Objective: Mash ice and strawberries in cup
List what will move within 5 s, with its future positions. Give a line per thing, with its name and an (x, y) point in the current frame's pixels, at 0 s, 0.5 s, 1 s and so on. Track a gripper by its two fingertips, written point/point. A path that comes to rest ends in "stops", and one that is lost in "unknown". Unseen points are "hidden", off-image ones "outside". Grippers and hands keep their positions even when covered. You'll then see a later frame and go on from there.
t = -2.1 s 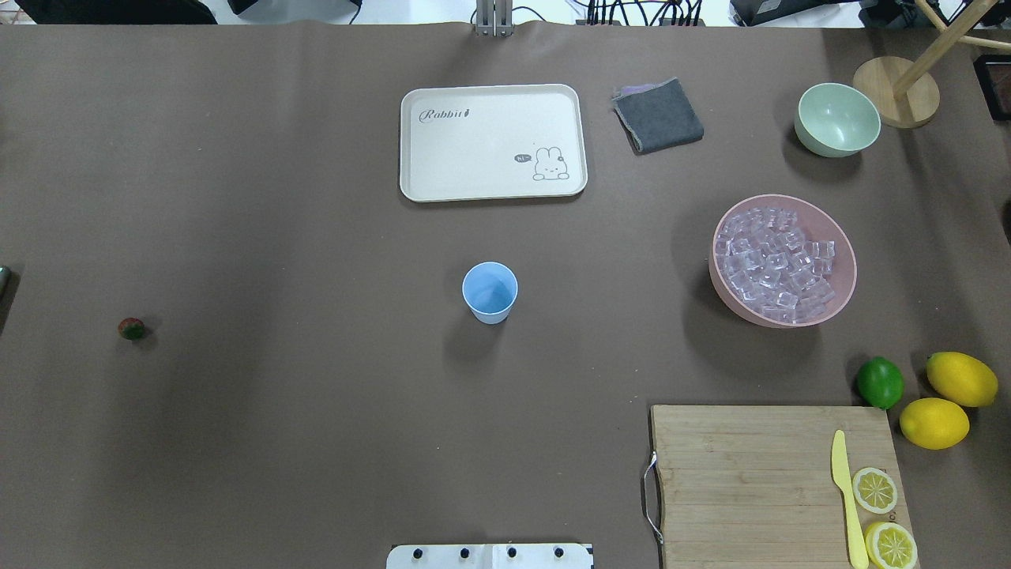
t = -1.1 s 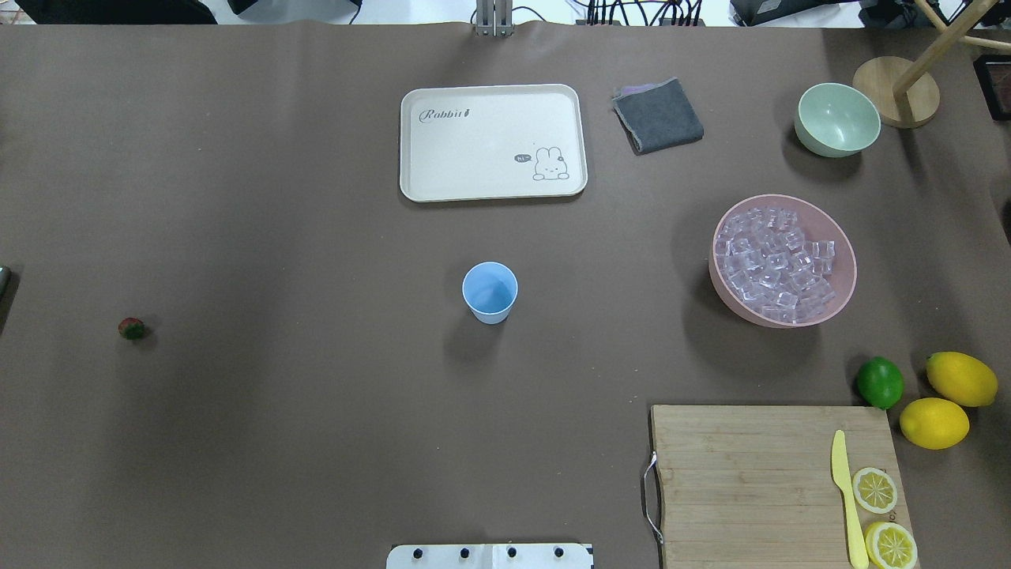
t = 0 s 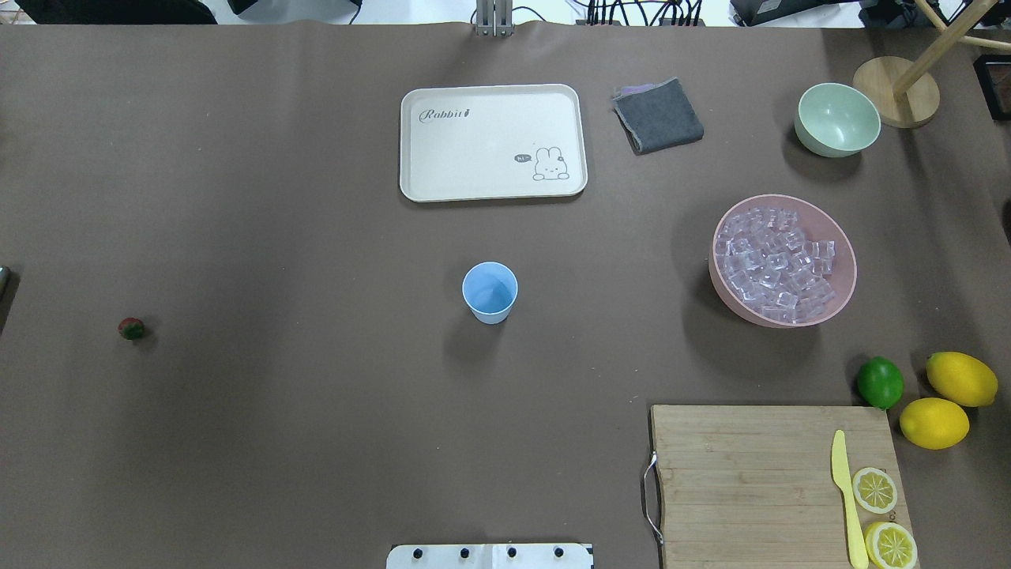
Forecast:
robot's right gripper: outside outside outside outside outside outside outside outside outside outside (907, 186)/(965, 182)

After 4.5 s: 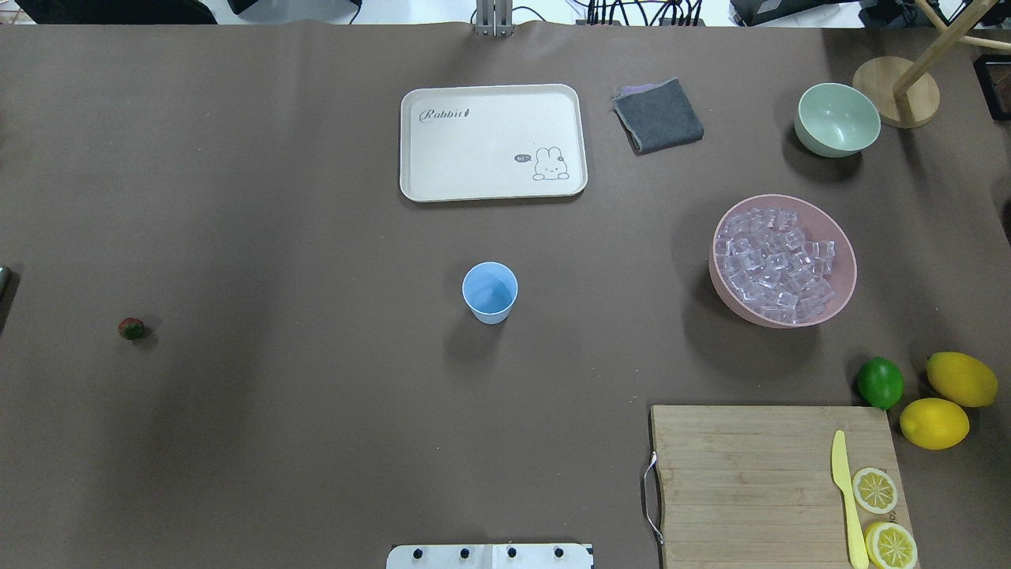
robot's right gripper: outside (901, 186)/(958, 182) (794, 212)/(851, 205) (761, 238)/(817, 228) (748, 247)/(800, 237) (740, 246)/(790, 237) (738, 251)/(789, 241) (738, 257)/(788, 247) (736, 257)/(785, 249) (741, 261)/(769, 257) (738, 259)/(766, 255)

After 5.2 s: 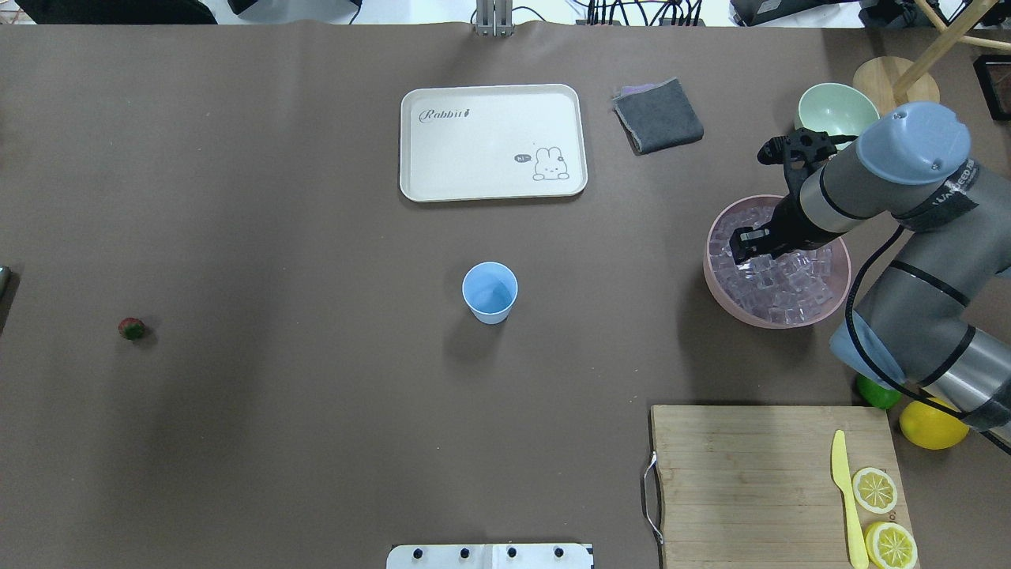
clear ice cube: (742, 261) (758, 235) (722, 215) (602, 229) (549, 241) (496, 253) (484, 261) (482, 266) (486, 283) (490, 297) (490, 297)
robot's right gripper: (737, 257)/(765, 253) (751, 230)/(780, 227) (714, 206)/(743, 204) (581, 220)/(611, 218) (507, 247)/(539, 242) (477, 246)/(509, 240) (473, 253)/(504, 246) (472, 257)/(503, 251) (471, 265)/(506, 259) (460, 262)/(520, 253) (546, 207)/(606, 205)

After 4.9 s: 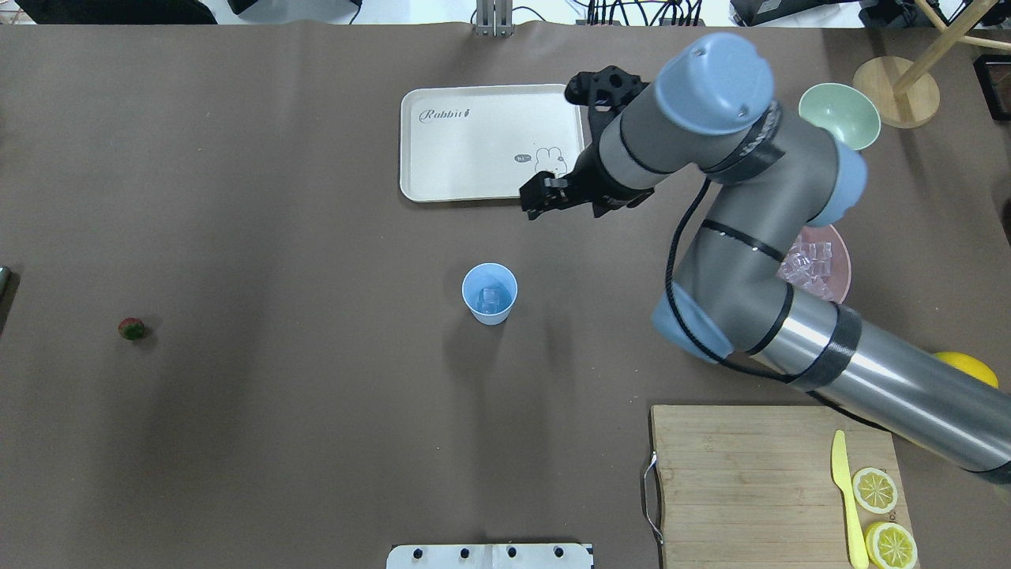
clear ice cube: hidden hidden (731, 280) (731, 280) (731, 280) (731, 280) (730, 283) (735, 273) (737, 260) (670, 226) (554, 241)
robot's right gripper: (530, 213)/(590, 211) (646, 196)/(706, 191) (720, 234)/(778, 222) (725, 254)/(779, 241) (725, 270)/(770, 255) (727, 283)/(770, 266) (722, 288)/(760, 272) (731, 284)/(745, 278) (731, 260)/(746, 255) (662, 214)/(678, 211) (537, 239)/(555, 237)

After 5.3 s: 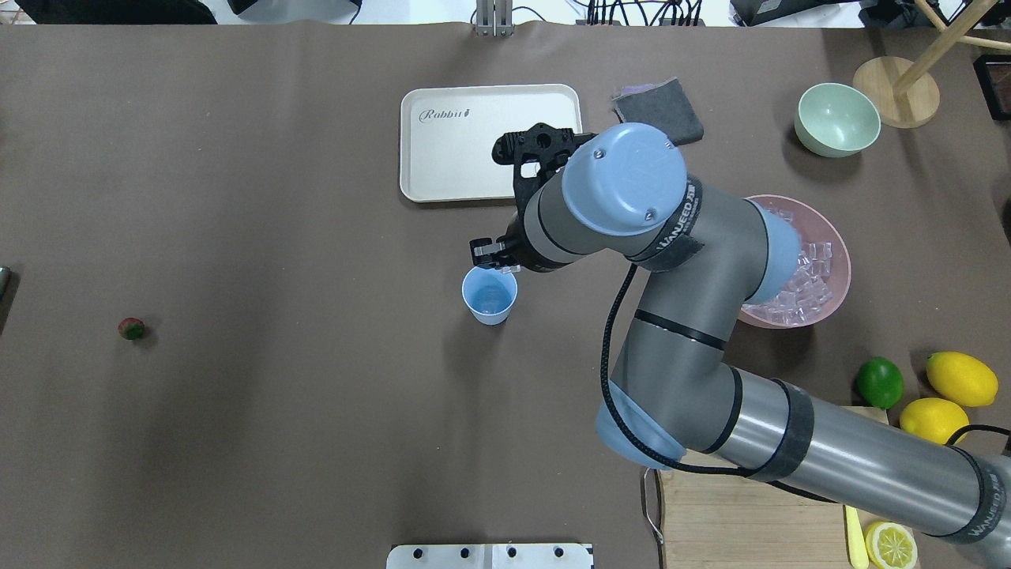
clear ice cube: (494, 266) (478, 276) (477, 289) stops
robot's left gripper: outside outside outside outside outside (1, 260)/(65, 260) (73, 295)/(133, 299) (97, 304)/(154, 308) (107, 319)/(162, 324) (112, 324)/(159, 329) (129, 326)/(150, 328)
robot's right gripper: (498, 260)/(516, 258) (478, 271)/(496, 268) (473, 272)/(505, 267) (487, 242)/(552, 237) (605, 171)/(672, 171) (682, 148)/(747, 147) (711, 149)/(777, 150) stops

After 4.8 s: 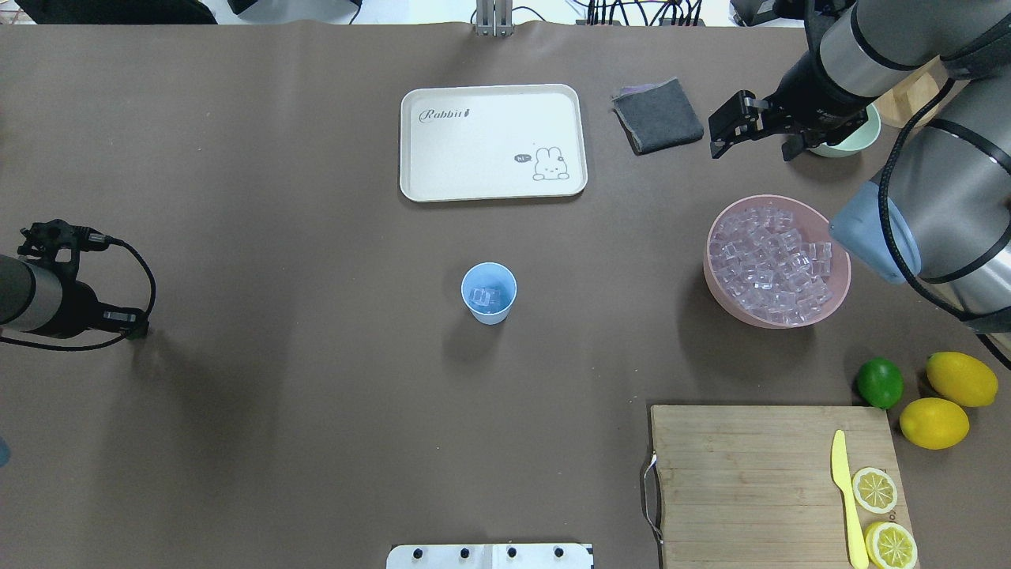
red strawberry: (133, 329) (131, 319) (167, 269) (340, 271) (451, 275) (481, 281) (496, 287) (496, 293) (496, 299) stops
robot's left gripper: (122, 325)/(154, 329) (128, 317)/(148, 319) (157, 260)/(177, 261) (329, 248)/(348, 244) (463, 278)/(484, 273) (482, 276)/(503, 271) (472, 282)/(512, 272) (446, 280)/(509, 266) (377, 259)/(442, 248) (247, 225)/(313, 220) (20, 177)/(88, 191)
robot's right gripper: (715, 153)/(780, 155) (714, 152)/(780, 154) (714, 151)/(780, 154) (717, 151)/(783, 153) (719, 150)/(785, 152) (721, 151)/(787, 153) (728, 152)/(794, 154) (777, 129)/(845, 128) (889, 106)/(958, 95) (976, 120)/outside outside

